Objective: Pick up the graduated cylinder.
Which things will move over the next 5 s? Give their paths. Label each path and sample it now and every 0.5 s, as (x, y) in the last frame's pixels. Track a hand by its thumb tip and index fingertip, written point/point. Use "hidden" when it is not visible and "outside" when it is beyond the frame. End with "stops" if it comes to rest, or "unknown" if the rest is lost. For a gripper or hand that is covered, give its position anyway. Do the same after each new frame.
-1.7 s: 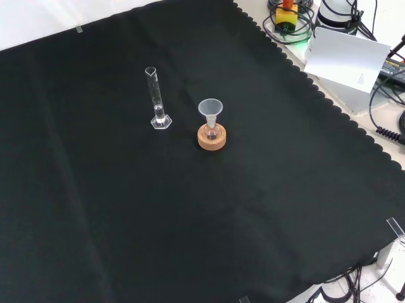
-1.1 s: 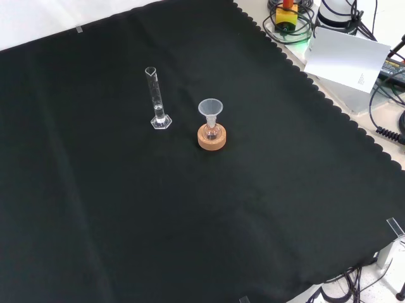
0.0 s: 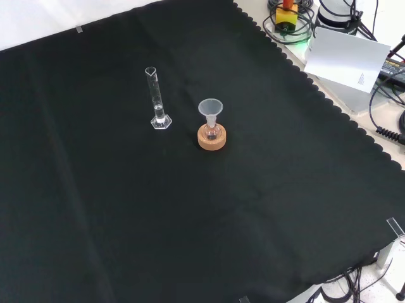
white robot hand: outside outside (185, 45)/(154, 40) (178, 58)/(146, 51) (171, 44)/(133, 32) (163, 28)/(125, 14) (167, 43)/(130, 34) (178, 72)/(142, 69) (176, 79)/(140, 76) (174, 89)/(140, 87) (172, 95)/(140, 94)

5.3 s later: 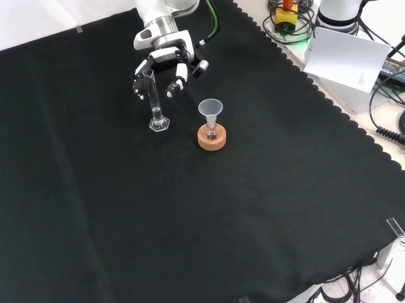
white robot hand: (169, 95)/(137, 93) (165, 92)/(133, 89) (165, 92)/(131, 91) (166, 94)/(134, 95) (166, 96)/(136, 97) (165, 99)/(138, 99) (164, 100)/(139, 101) stops

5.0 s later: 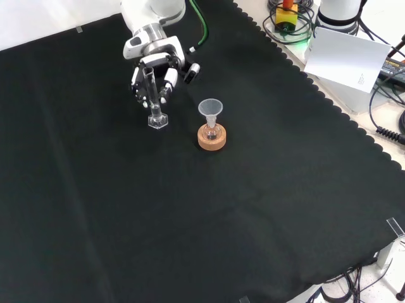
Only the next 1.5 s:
glass graduated cylinder: (154, 99) (150, 84) (156, 73) (171, 61)
white robot hand: (162, 100)/(142, 100) (159, 86)/(138, 85) (166, 74)/(144, 74) (181, 61)/(158, 63)

